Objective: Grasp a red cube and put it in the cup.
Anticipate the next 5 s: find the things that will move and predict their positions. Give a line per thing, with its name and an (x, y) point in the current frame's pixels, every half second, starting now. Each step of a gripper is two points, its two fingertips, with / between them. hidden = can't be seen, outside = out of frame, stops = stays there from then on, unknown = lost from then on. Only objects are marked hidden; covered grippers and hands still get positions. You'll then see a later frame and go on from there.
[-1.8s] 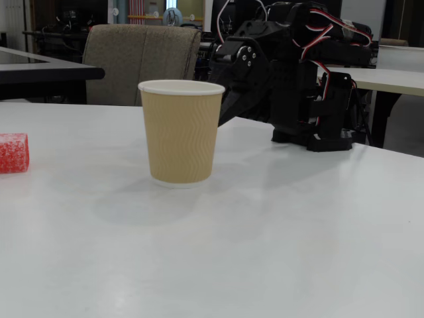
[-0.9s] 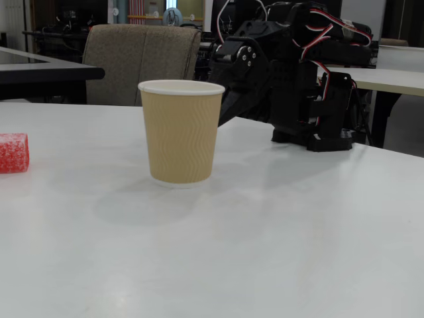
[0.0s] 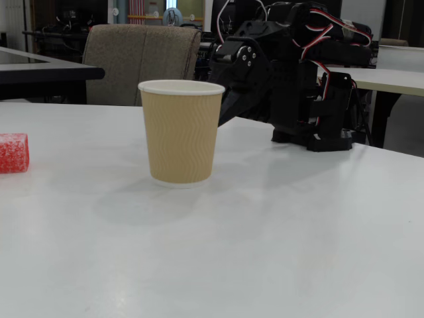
black robot gripper: (203, 127)/(207, 131) (204, 129)/(208, 132) (201, 132)/(204, 136) (165, 115)/(167, 119) (120, 93)/(122, 97) (85, 97)/(87, 99) (66, 105)/(69, 107) (68, 115)/(70, 118) (57, 123)/(59, 125) (39, 126)/(46, 136) (34, 127)/(56, 140)

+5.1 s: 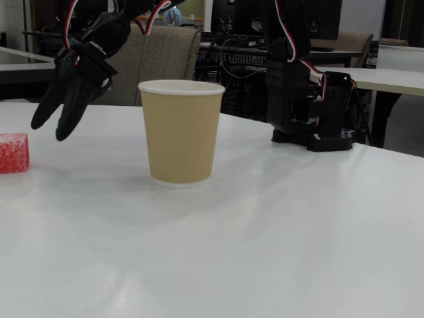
red speckled cube: (12, 153) (12, 153) (12, 153) (12, 153) (12, 153) (12, 153) (11, 153) (9, 152) (3, 148) stops
black robot gripper: (34, 127)/(60, 139) (32, 133)/(56, 145) (28, 142)/(50, 156) (32, 157)/(54, 172) (9, 136)/(25, 152) (1, 140)/(13, 158) (0, 142)/(6, 164) (0, 142)/(2, 165) stops

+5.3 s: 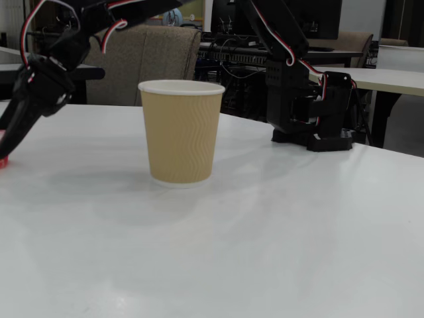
black robot gripper: (0, 137)/(0, 158) (0, 132)/(0, 153) (0, 120)/(0, 139) (0, 120)/(0, 140) (0, 124)/(0, 143) (0, 129)/(0, 147) (0, 141)/(0, 160) (0, 147)/(0, 167) (0, 151)/(0, 170) (0, 149)/(0, 164) (0, 140)/(0, 152)

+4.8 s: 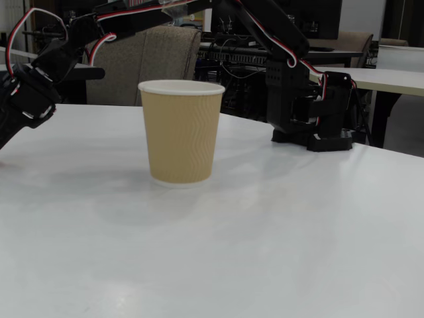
red speckled cube: hidden (0, 136) (15, 88) (47, 55) (83, 40) (120, 32) (154, 15) (183, 10) (185, 19) (172, 35) (172, 34)
black robot gripper: (0, 147)/(0, 159) (0, 129)/(0, 141) (12, 91)/(16, 100) (45, 58)/(50, 65) (78, 46)/(85, 51) (115, 38)/(124, 43) (149, 20)/(160, 22) (176, 16)/(192, 18) (178, 26)/(195, 28) (165, 43)/(181, 47) (165, 42)/(182, 46)

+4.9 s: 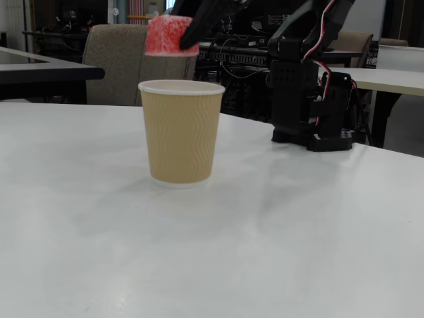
red speckled cube: (172, 36) (173, 29) (176, 28) hidden hidden hidden hidden hidden hidden hidden hidden
black robot gripper: (165, 44)/(182, 48) (164, 37)/(183, 40) (166, 36)/(186, 38) (167, 36)/(208, 29) (159, 32)/(209, 17) (146, 29)/(157, 30) (149, 58)/(152, 65) (168, 90)/(172, 96) (191, 121)/(195, 125) (172, 107)/(176, 112) (175, 110)/(179, 115)

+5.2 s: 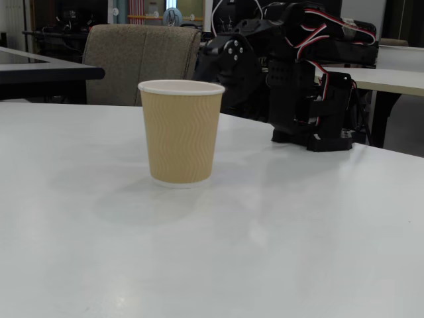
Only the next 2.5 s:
black robot gripper: (182, 116)/(186, 121) (190, 121)/(194, 126) (193, 123)/(197, 128) (194, 124)/(198, 129) (196, 125)/(200, 129) (198, 126)/(202, 130)

